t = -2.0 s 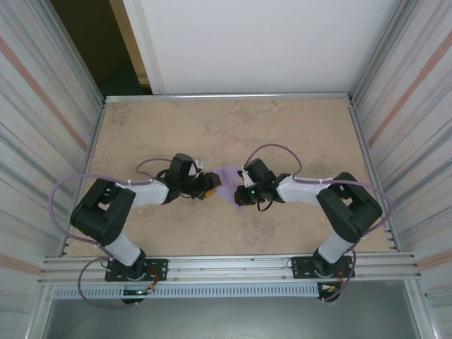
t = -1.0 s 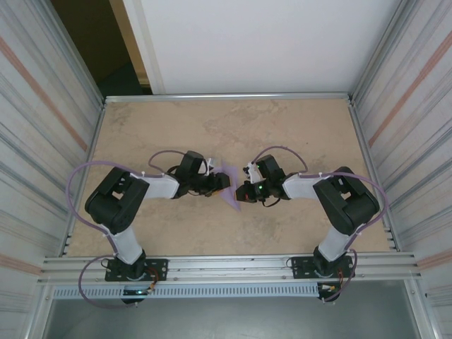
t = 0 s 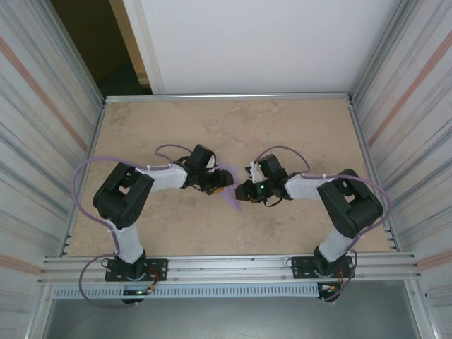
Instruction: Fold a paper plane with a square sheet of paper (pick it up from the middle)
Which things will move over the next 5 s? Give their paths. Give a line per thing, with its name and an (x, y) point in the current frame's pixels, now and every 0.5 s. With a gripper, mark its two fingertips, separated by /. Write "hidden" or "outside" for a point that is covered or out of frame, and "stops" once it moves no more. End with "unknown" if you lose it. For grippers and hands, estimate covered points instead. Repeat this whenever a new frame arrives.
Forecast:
robot's left gripper: (223, 189)/(233, 185) (223, 189)/(233, 185) (223, 189)/(233, 185) (223, 189)/(233, 185) (218, 184)/(229, 178) (223, 185)/(227, 181) (232, 186)/(234, 184) (235, 184)/(237, 182) stops

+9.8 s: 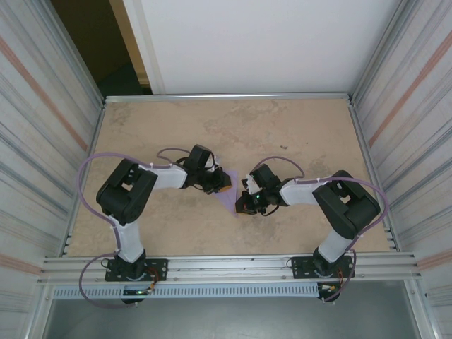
robot's right gripper: (235, 211)/(236, 211) (235, 211)/(236, 211) (235, 211)/(236, 211) (236, 208)/(242, 210) (235, 197)/(238, 198) (226, 202)/(228, 202) (229, 202)/(231, 202) (231, 203)/(233, 203) (232, 204)/(233, 204) (232, 204)/(234, 204) (230, 197)/(231, 198)

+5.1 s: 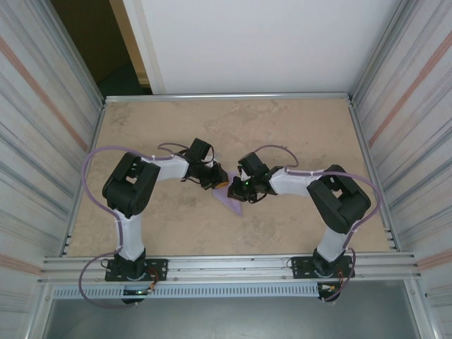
robot's right gripper: (229, 196)/(230, 196) (229, 198)/(230, 198) (236, 208)/(237, 208) (237, 213)/(238, 213) (236, 215)/(237, 215) (234, 208)/(236, 208) (229, 199)/(230, 199) (233, 205)/(234, 205) (243, 220)/(244, 220) (233, 197)/(234, 198) (235, 201)/(235, 201)

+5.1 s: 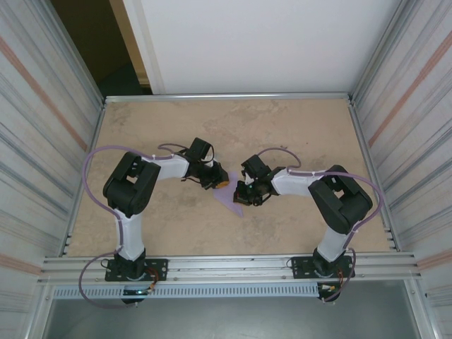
purple folded paper: (228, 190) (228, 190) (228, 190) (228, 190) (228, 190) (229, 190) (230, 191) (230, 191) (230, 182) (230, 167) (229, 157)
robot's left gripper: (227, 184)/(229, 183) (220, 176)/(222, 175) (209, 163)/(211, 162) (229, 189)/(230, 188) (229, 193)/(230, 193) (215, 174)/(216, 174) (212, 167)/(216, 165) (207, 182)/(216, 175) (208, 179)/(217, 172) (217, 167)/(224, 161) (233, 165)/(237, 161)
robot's right gripper: (235, 201)/(235, 201) (236, 202)/(236, 202) (236, 202)/(236, 202) (236, 202)/(236, 202) (236, 202)/(236, 202) (236, 202)/(236, 202) (235, 196)/(240, 198) (239, 189)/(245, 191) (236, 190)/(236, 190) (237, 162)/(237, 162) (238, 152)/(238, 152)

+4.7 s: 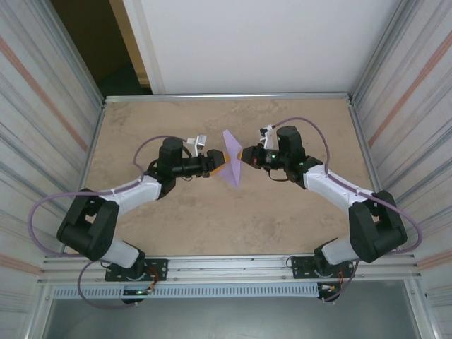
purple folded paper: (230, 160) (228, 155) (226, 150) (222, 146) (211, 149) (211, 158) stops
robot's left gripper: (224, 166)/(230, 160) (235, 163)/(238, 160) (236, 162)/(236, 161) (224, 154)/(225, 154) (206, 162)/(208, 163) (208, 170)/(210, 172) (211, 175)/(216, 179) (225, 174)/(238, 179) (184, 172)/(199, 167) (163, 189)/(180, 175) (163, 188)/(181, 175)
robot's right gripper: (238, 156)/(238, 156) (238, 151)/(238, 151) (244, 149)/(248, 154) (268, 157)/(279, 164) (282, 163)/(295, 171) (285, 165)/(297, 173) (283, 167)/(295, 175) (283, 168)/(295, 177) (252, 172)/(266, 176) (200, 171)/(213, 169) (205, 159)/(208, 158)

